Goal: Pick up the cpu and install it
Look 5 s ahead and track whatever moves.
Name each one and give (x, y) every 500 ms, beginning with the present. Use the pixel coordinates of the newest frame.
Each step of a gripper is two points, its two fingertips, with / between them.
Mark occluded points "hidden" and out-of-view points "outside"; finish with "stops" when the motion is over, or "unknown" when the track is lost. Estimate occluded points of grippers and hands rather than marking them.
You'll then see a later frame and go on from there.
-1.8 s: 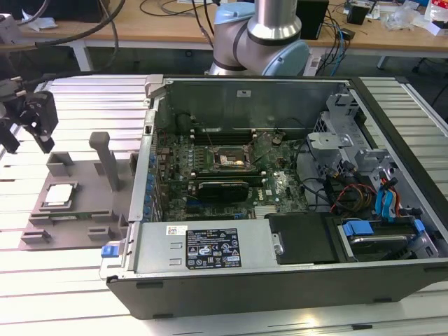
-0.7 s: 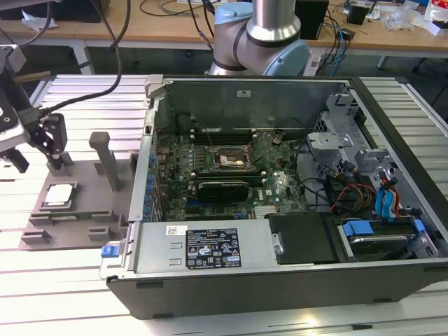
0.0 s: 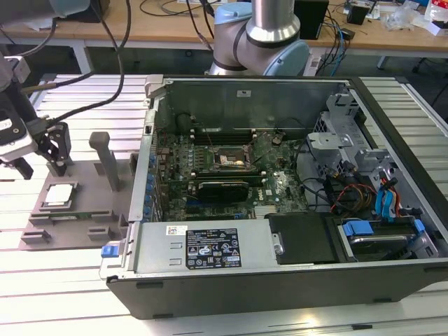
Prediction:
gripper: (64, 173)/(34, 176) (66, 178)/(37, 181) (68, 182)/(39, 185) (69, 185)/(41, 189) (73, 190)/(45, 193) (75, 192)/(48, 196) (76, 193)/(49, 197) (76, 193)/(49, 197) (75, 192)/(48, 196) stops

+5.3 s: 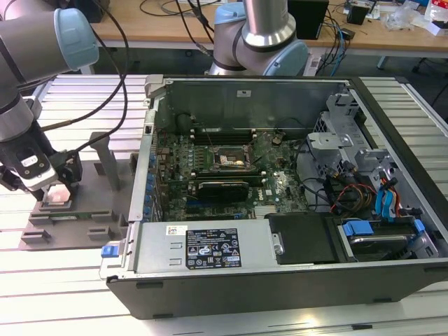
silver square CPU: (59, 194) (58, 194) (58, 194) (58, 194) (58, 194) (58, 194) (56, 192) (55, 191) (53, 189) (51, 187) (50, 185)
gripper: (76, 193)/(46, 198) (76, 194)/(46, 198) (75, 194)/(48, 198) (73, 195)/(50, 198) (73, 195)/(50, 198) (73, 195)/(50, 198) (73, 194)/(49, 197) (72, 192)/(48, 195) (70, 190)/(46, 193) (69, 188)/(44, 191) (67, 185)/(42, 188)

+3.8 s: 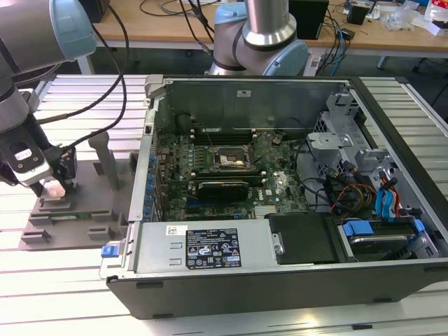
silver square CPU: (54, 190) (52, 188) (50, 186) (49, 184) (47, 182) (45, 180) (44, 178) (42, 175) (39, 172) (37, 169) (35, 166)
gripper: (71, 191)/(47, 194) (69, 188)/(45, 192) (68, 185)/(43, 189) (66, 184)/(41, 187) (65, 181)/(40, 184) (64, 179)/(38, 182) (62, 176)/(36, 180) (61, 175)/(35, 178) (59, 171)/(32, 175) (57, 168)/(30, 171) (55, 165)/(28, 168)

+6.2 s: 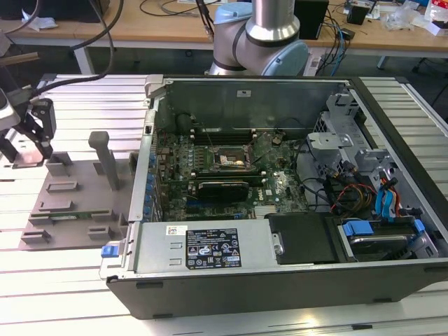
silver square CPU: (29, 158) (26, 153) (23, 149) (21, 145) (18, 141) (16, 137) (13, 133) (10, 129) (5, 120) (1, 111) (0, 103)
gripper: (50, 157)/(21, 160) (48, 154)/(19, 157) (46, 150)/(17, 153) (43, 145)/(13, 148) (41, 142)/(11, 145) (39, 138)/(8, 141) (37, 135)/(6, 138) (35, 131)/(3, 135) (30, 124)/outside (24, 113)/outside (19, 106)/outside

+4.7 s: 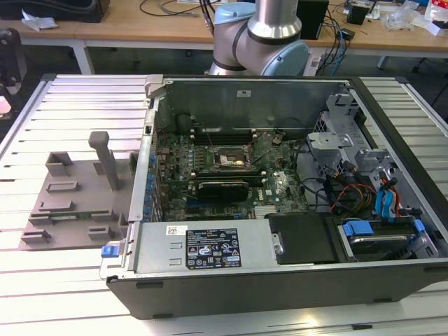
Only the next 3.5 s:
silver square CPU: (0, 106) (0, 100) (0, 97) (0, 97) (5, 97) (14, 97) (23, 97) (30, 97)
gripper: (21, 110)/outside (17, 102)/outside (16, 101)/outside (20, 101)/outside (31, 100)/outside (38, 100)/(3, 104) (49, 100)/(14, 104) (57, 100)/(22, 103)

